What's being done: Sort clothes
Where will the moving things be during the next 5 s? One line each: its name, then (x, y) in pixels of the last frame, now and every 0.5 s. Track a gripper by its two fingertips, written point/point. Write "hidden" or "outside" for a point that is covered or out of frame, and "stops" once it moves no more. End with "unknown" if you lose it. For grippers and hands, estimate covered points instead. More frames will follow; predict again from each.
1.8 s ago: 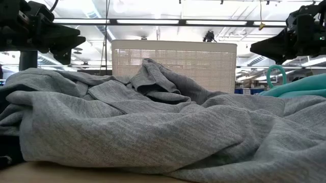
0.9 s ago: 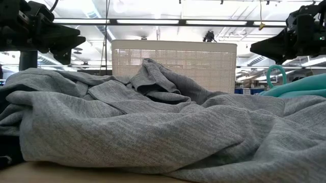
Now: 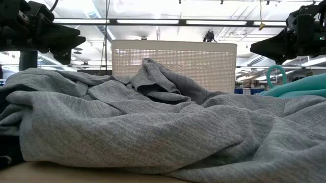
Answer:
gray shirt: (166, 127) (166, 127) (166, 127) (166, 127) (166, 127) (166, 127) (166, 127) (166, 127) (166, 127) (165, 126) (165, 113)
robot's left gripper: (85, 39)/(79, 33) (85, 39)/(79, 33) (85, 39)/(79, 33) (85, 39)/(79, 33) (85, 39)/(80, 33) (84, 21)/(80, 14) (101, 1)/outside (124, 5)/outside (123, 59)/(115, 53) (117, 96)/(116, 95) outside

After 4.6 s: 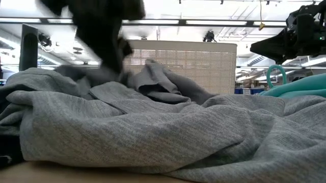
gray shirt: (165, 126) (165, 110) (166, 95) (166, 79) (167, 82) (168, 85) (168, 85) (168, 85) (168, 85) (183, 64) (188, 60)
robot's left gripper: (124, 73)/(124, 72) outside outside outside (156, 30)/(156, 29) (151, 18)/(152, 14) outside (160, 79)/(159, 81) (142, 109)/(142, 110) (176, 29)/(176, 29) outside

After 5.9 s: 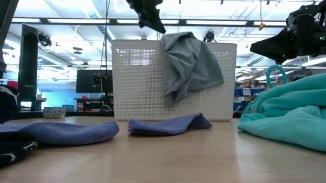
gray shirt: (185, 72) (185, 73) (185, 73) (184, 73) (186, 63) (180, 66) hidden hidden hidden hidden hidden
robot's left gripper: (164, 33)/(164, 32) (163, 33)/(165, 31) (175, 23)/(176, 19) (185, 43)/(186, 43) (189, 19)/(189, 19) (177, 19)/(177, 19) (174, 27)/(176, 24) (173, 18)/(175, 15) (186, 15)/(188, 11) (177, 18)/(179, 14) (144, 8)/(145, 2)
robot's right gripper: (251, 47)/(250, 50) (251, 47)/(250, 50) (251, 47)/(250, 50) (251, 47)/(250, 50) (251, 47)/(250, 50) (251, 47)/(250, 50) (251, 46)/(250, 50) (263, 10)/(261, 14) (285, 38)/(284, 40) (304, 43)/(302, 45) (316, 69)/(312, 71)

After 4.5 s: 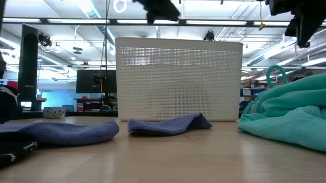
purple sock: (169, 126) (169, 126) (169, 126) (169, 126) (169, 126) (169, 126) (166, 125) (162, 123) (167, 73) (158, 33) (149, 23)
black sock: hidden hidden hidden hidden (257, 19) (202, 12) hidden hidden hidden hidden hidden
robot's left gripper: (177, 18)/(179, 14) (144, 8)/(145, 2) (137, 22)/(137, 15) (124, 48)/(123, 41) (145, 89)/(145, 86) (179, 119)/(181, 119) (180, 128)/(181, 128) (172, 115)/(172, 115) (171, 60)/(171, 60) (155, 3)/(155, 3) (145, 23)/(146, 22)
robot's right gripper: (304, 43)/(302, 45) (316, 69)/(312, 71) (303, 85)/(297, 85) (303, 82)/(303, 82) (245, 0)/(245, 0) outside outside/(210, 1) outside/(257, 6) (275, 30)/(272, 39) (270, 46)/(263, 59) (265, 40)/(258, 54)

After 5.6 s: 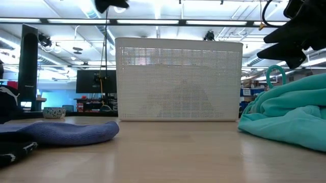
purple sock: (57, 133) (57, 133) (57, 133) hidden hidden (152, 5) hidden hidden hidden hidden hidden
light gray sock: hidden hidden hidden hidden hidden hidden hidden hidden hidden (311, 38) (253, 10)
robot's left gripper: (129, 8)/(129, 1) (91, 36)/(88, 29) (64, 102)/(54, 100) (49, 128)/(48, 128) outside (151, 3)/(151, 3) (156, 37)/(158, 35) (150, 26)/(152, 21) outside (86, 32)/(83, 20) (65, 60)/(56, 47)
robot's right gripper: (265, 41)/(258, 55) (265, 39)/(258, 53) (264, 35)/(257, 50) (264, 34)/(257, 50) (264, 35)/(257, 49) (264, 36)/(256, 49) (277, 31)/(267, 41) (322, 64)/(312, 73) (320, 85)/(317, 86) (304, 15)/(304, 15) outside

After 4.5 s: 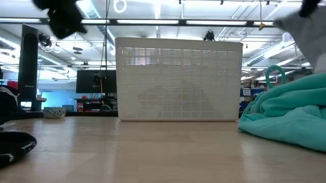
black sock with white markings: (10, 149) (10, 149) (10, 149) (10, 149) (10, 149) (10, 137) (32, 109) (89, 69) (146, 29) hidden hidden
light gray sock: (311, 38) (253, 10) hidden hidden hidden hidden hidden hidden hidden hidden hidden
robot's left gripper: (86, 32)/(83, 20) (65, 60)/(56, 47) (66, 73)/(56, 61) (67, 73)/(56, 61) (40, 79)/(18, 63) outside (79, 59)/(79, 58) outside (147, 16)/(148, 14) (144, 20)/(146, 16) (140, 21)/(140, 16)
robot's right gripper: (304, 15)/(304, 15) outside outside (177, 17)/(180, 19) outside outside outside (233, 28)/(229, 37) (245, 38)/(241, 47) (311, 59)/(311, 65) outside

